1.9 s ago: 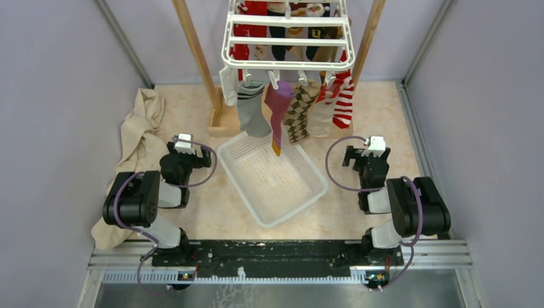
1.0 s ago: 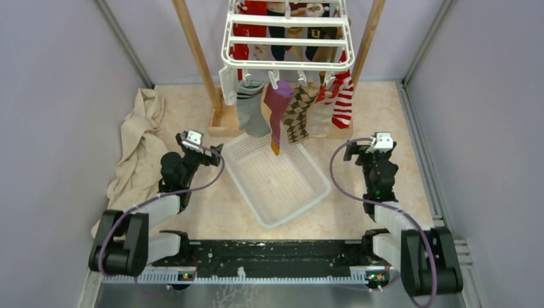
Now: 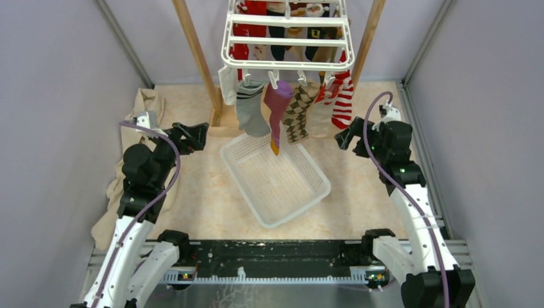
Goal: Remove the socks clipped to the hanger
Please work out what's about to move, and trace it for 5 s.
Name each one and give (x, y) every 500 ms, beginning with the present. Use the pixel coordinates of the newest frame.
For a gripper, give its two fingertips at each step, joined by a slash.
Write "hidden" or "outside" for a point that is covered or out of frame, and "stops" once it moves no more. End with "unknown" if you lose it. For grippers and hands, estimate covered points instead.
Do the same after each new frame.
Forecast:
robot's left gripper: (185, 126)/(206, 123) (204, 149)/(221, 141) (200, 136)/(215, 127) (199, 140)/(217, 131) (209, 143)/(228, 137) (215, 143)/(236, 141) (218, 150)/(239, 149) (223, 159)/(228, 158) (223, 170)/(232, 170) (220, 173)/(235, 173) (214, 154)/(238, 155)
robot's right gripper: (336, 136)/(357, 141) (344, 150)/(351, 154) (345, 138)/(356, 144) (327, 153)/(341, 155) (313, 181)/(328, 181) (314, 186)/(335, 188) (307, 194)/(328, 195) (307, 195)/(327, 196) (315, 194)/(321, 194) (306, 166)/(331, 163) (311, 174)/(334, 179)

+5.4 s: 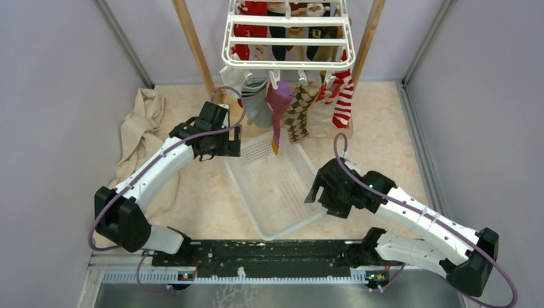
white plastic basket: (277, 185) (275, 188) (270, 193) (266, 197) (269, 201) (273, 201) stops
robot's left gripper: (214, 151)/(238, 152) (216, 147)/(239, 149) (216, 150)/(239, 151) (213, 150)/(236, 151) (211, 154)/(234, 155) (211, 161)/(235, 162) (211, 154)/(235, 154) (197, 134)/(219, 130) (202, 125)/(223, 121) (203, 120)/(221, 117) (202, 118)/(220, 115)
robot's right gripper: (307, 201)/(328, 211) (298, 215)/(317, 227) (299, 215)/(304, 218) (312, 206)/(316, 206) (315, 201)/(319, 201) (318, 200)/(321, 200) (320, 186)/(335, 187) (354, 136)/(365, 143) (350, 131)/(361, 136) (351, 121)/(361, 125) (347, 121)/(357, 125)

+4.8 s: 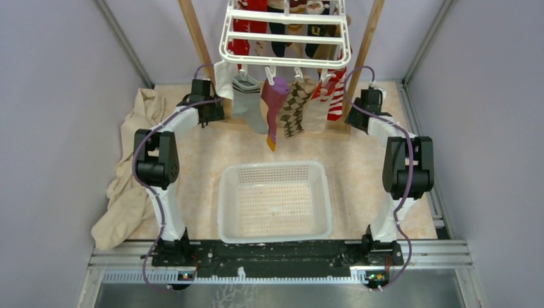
wooden stand: (281, 56) (280, 56) (280, 55) (278, 58) (275, 65) (270, 72) (267, 75) stops
white clip hanger: (286, 32) (286, 32) (285, 31) (285, 33) (285, 39) (283, 48) (281, 53) stops
grey sock with black stripes: (248, 104) (249, 105) (248, 103) (250, 106) (250, 117) (252, 128) (251, 134) stops
robot's left gripper: (203, 119)/(220, 116) (200, 118)/(220, 114) (204, 116)/(214, 114) (206, 118)/(212, 117) (204, 133)/(209, 131) (200, 142)/(205, 140) (194, 146)/(207, 142) (186, 137)/(207, 129) (191, 126)/(212, 118) (195, 128)/(215, 118) (200, 148)/(218, 139)
robot's right gripper: (348, 121)/(358, 125) (343, 125)/(352, 129) (344, 130)/(350, 132) (345, 130)/(349, 131) (345, 130)/(349, 131) (342, 137)/(347, 138) (342, 143)/(346, 144) (341, 138)/(364, 146) (351, 141)/(376, 152) (346, 148)/(372, 157) (337, 176)/(361, 181)

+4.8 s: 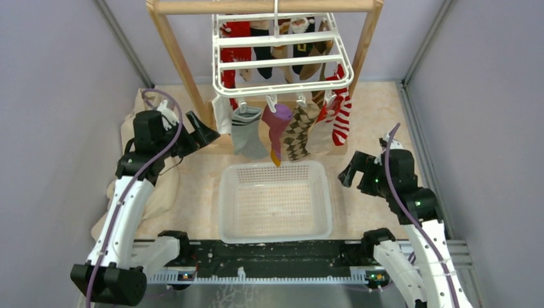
robot's left gripper: (201, 143)/(218, 134) (199, 149)/(216, 142) (199, 160)/(216, 153) (193, 165)/(213, 159) (196, 163)/(215, 158) (197, 170)/(216, 167) (195, 170)/(215, 166) (200, 162)/(224, 157) (219, 166)/(242, 164) (225, 182)/(248, 181) (208, 182)/(233, 180)
robot's right gripper: (339, 175)/(364, 182) (333, 175)/(356, 180) (331, 184)/(353, 188) (325, 179)/(346, 183) (313, 172)/(333, 174) (285, 193)/(306, 184) (264, 184)/(282, 172) (258, 181)/(276, 168) (264, 175)/(284, 160) (256, 172)/(274, 158) (238, 159)/(257, 144)

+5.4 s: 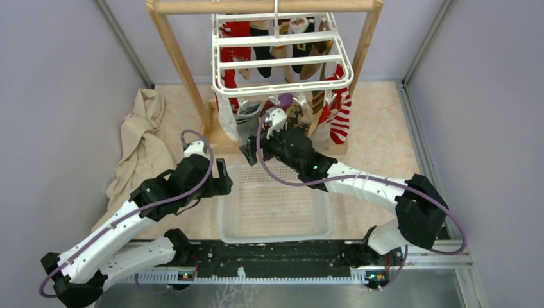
grey sock with black stripes: (248, 122) (246, 120) (245, 119) (244, 123) (242, 128) (245, 133) (249, 138) (254, 144) (255, 150) (256, 152) (258, 154)
robot's left gripper: (206, 184)/(231, 182) (205, 185)/(230, 182) (202, 186)/(227, 183) (202, 186)/(227, 183) (203, 187)/(228, 184) (209, 173)/(233, 171) (219, 140)/(243, 144) (227, 119)/(252, 127) (220, 101)/(241, 108) (239, 105)/(253, 117) (245, 98)/(258, 110)
robot's right gripper: (240, 147)/(261, 133) (236, 144)/(256, 131) (239, 134)/(263, 123) (247, 134)/(271, 123) (240, 143)/(257, 129) (244, 147)/(244, 147) (254, 155)/(254, 155) (258, 162)/(258, 162) (259, 171)/(259, 170) (261, 173)/(261, 173) (262, 175)/(262, 175)

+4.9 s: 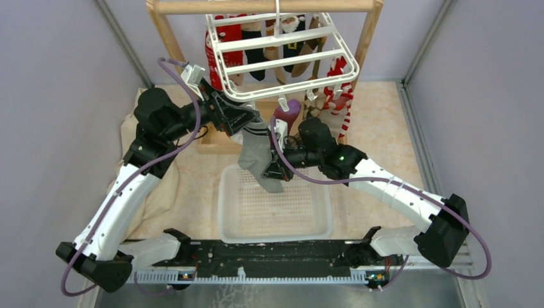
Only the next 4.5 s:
grey sock with black stripes: (258, 154) (258, 154) (258, 155) (258, 156) (258, 156) (259, 158) (259, 163) (259, 167) (258, 170) (259, 172)
robot's left gripper: (245, 99)/(258, 111) (245, 92)/(257, 105) (245, 97)/(256, 110) (248, 96)/(256, 108) (250, 97)/(256, 107) (254, 103)/(254, 104) (249, 98)/(258, 110) (252, 101)/(260, 116) (259, 105)/(262, 122) (265, 104)/(267, 119)
robot's right gripper: (262, 175)/(262, 174) (262, 175)/(262, 175) (261, 176)/(262, 176) (262, 177)/(262, 177) (262, 178)/(263, 178) (262, 178)/(262, 178) (262, 181)/(262, 181) (263, 193)/(263, 193) stops

